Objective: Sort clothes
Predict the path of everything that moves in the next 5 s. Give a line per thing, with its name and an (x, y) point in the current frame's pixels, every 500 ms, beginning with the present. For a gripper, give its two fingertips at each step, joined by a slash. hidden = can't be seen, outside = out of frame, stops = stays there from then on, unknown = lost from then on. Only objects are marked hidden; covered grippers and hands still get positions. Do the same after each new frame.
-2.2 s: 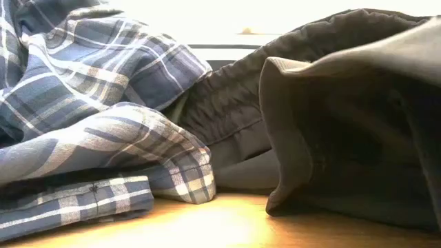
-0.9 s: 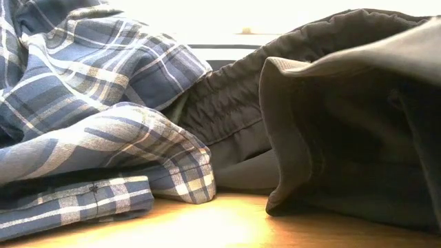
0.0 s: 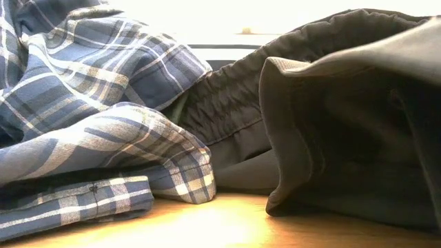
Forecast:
robot's right gripper: (353, 128)/(346, 134) (353, 128)/(346, 134) (353, 128)/(346, 134) (353, 128)/(346, 134) (355, 131)/(344, 131) (347, 118)/(341, 126) (335, 89)/(330, 101) (333, 78)/(327, 91) (341, 73)/(337, 84) (374, 49)/(373, 58) (403, 59)/(401, 66)

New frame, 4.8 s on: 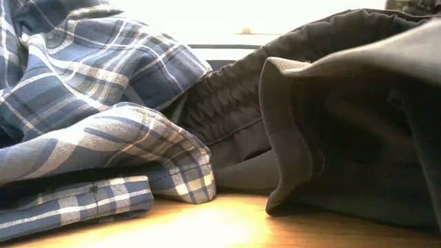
robot's left gripper: (107, 52)/(98, 46) (107, 52)/(98, 46) (107, 52)/(98, 46) (114, 51)/(109, 43) (100, 24)/(94, 14) (85, 20)/(79, 11) (89, 21)/(82, 14) (102, 31)/(96, 25) (123, 42)/(120, 38) (127, 38)/(124, 34) (128, 36)/(125, 32)
robot's right gripper: (395, 55)/(394, 62) (404, 58)/(402, 66) (402, 58)/(401, 65) (399, 56)/(398, 64) (396, 54)/(396, 62) (393, 75)/(397, 81) (387, 108)/(398, 108) (367, 129)/(379, 129) (363, 145)/(374, 144) (364, 163)/(365, 163) (384, 127)/(384, 127)

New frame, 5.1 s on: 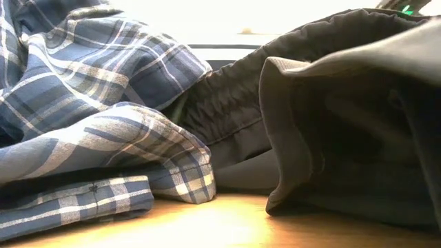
robot's left gripper: (128, 36)/(125, 32) (129, 33)/(127, 29) (129, 33)/(127, 29) (129, 34)/(127, 29) (129, 34)/(127, 29) (129, 34)/(127, 29) (129, 34)/(127, 30) (129, 34)/(127, 29) (133, 24)/(131, 19) (139, 4)/outside (141, 6)/(139, 1)
robot's right gripper: (390, 115)/(390, 115) (373, 48)/(373, 48) outside outside (239, 17)/(240, 17) (244, 37)/(250, 42) (295, 27)/(303, 30) (333, 76)/(344, 76) (335, 128)/(349, 126) (330, 154)/(343, 152) (338, 137)/(338, 137)

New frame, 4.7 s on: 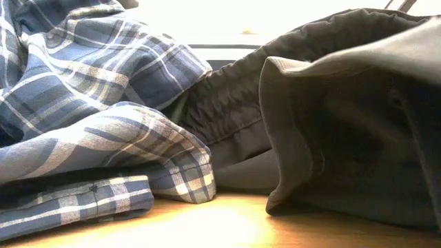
robot's left gripper: (140, 5)/outside (140, 10)/(140, 5) (133, 19)/(132, 14) (119, 16)/(118, 12) (114, 24)/(113, 20) (112, 26)/(112, 21) (120, 41)/(118, 36) (118, 52)/(119, 50) (122, 83)/(124, 82) (134, 115)/(134, 115) (124, 120)/(124, 120)
robot's right gripper: (333, 155)/(340, 154) (341, 106)/(341, 106) (337, 24)/(337, 24) outside outside (240, 27)/(245, 31) (268, 21)/(274, 27) (323, 18)/(330, 26) (345, 52)/(352, 63) (339, 52)/(345, 63) (340, 56)/(345, 67)

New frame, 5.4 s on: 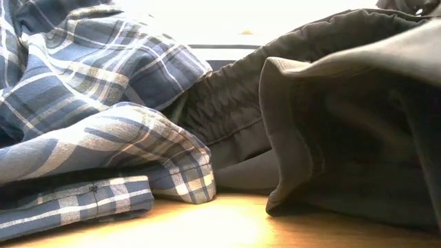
robot's left gripper: (116, 73)/(116, 73) outside outside outside (220, 20)/(220, 20) (212, 43)/(214, 41) (179, 5)/(181, 2) (148, 8)/(149, 4) (127, 59)/(129, 57) (124, 94)/(126, 93) (134, 109)/(136, 107)
robot's right gripper: (347, 90)/(352, 98) (337, 104)/(338, 115) (335, 99)/(335, 111) stops

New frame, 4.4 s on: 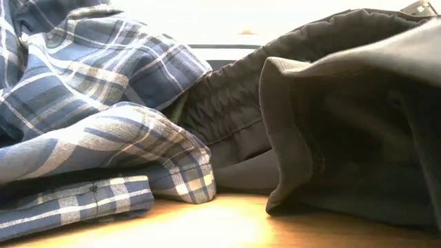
robot's left gripper: (124, 87)/(127, 87) (134, 105)/(136, 104) (145, 110)/(145, 110) (157, 52)/(157, 52) (191, 6)/(191, 6) outside outside (234, 9)/(234, 9) (214, 55)/(214, 54) (207, 72)/(210, 69) (191, 58)/(194, 56)

